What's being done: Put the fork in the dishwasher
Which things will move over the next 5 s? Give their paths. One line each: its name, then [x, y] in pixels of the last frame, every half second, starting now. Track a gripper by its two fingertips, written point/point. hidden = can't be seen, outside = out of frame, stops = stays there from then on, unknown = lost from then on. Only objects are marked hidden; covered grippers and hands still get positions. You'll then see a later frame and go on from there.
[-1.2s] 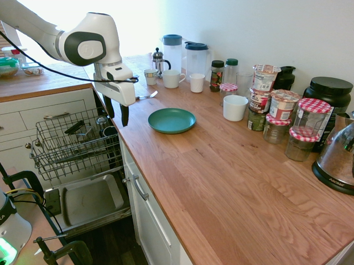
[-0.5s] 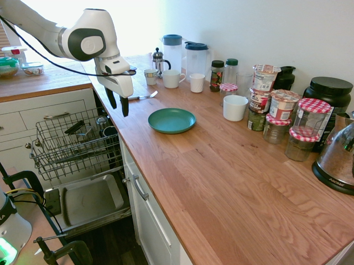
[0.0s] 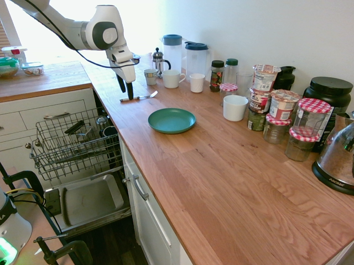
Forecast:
silver metal fork: [139, 98] [139, 98] [139, 98] [139, 98] [139, 98] [139, 98] [141, 97] [124, 85] [95, 85] [75, 93] [64, 110]
gripper: [132, 99]/[125, 92] [140, 96]/[135, 90] [141, 98]/[138, 92] [141, 99]/[139, 93] [141, 100]/[139, 95] [140, 99]/[139, 96] [141, 97]/[141, 97] [124, 85]/[124, 84] [88, 85]/[88, 85] [77, 91]/[77, 91] [61, 110]/[61, 109]

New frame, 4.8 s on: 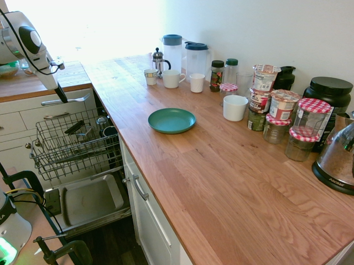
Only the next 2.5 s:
silver metal fork: [66, 100] [63, 124] [73, 138] [77, 145] [78, 150] [78, 151]
gripper: [65, 101]/[65, 101] [63, 123]/[63, 123] [73, 138]/[73, 137] [75, 146]/[75, 146] [78, 150]/[77, 150] [78, 151]/[78, 149]

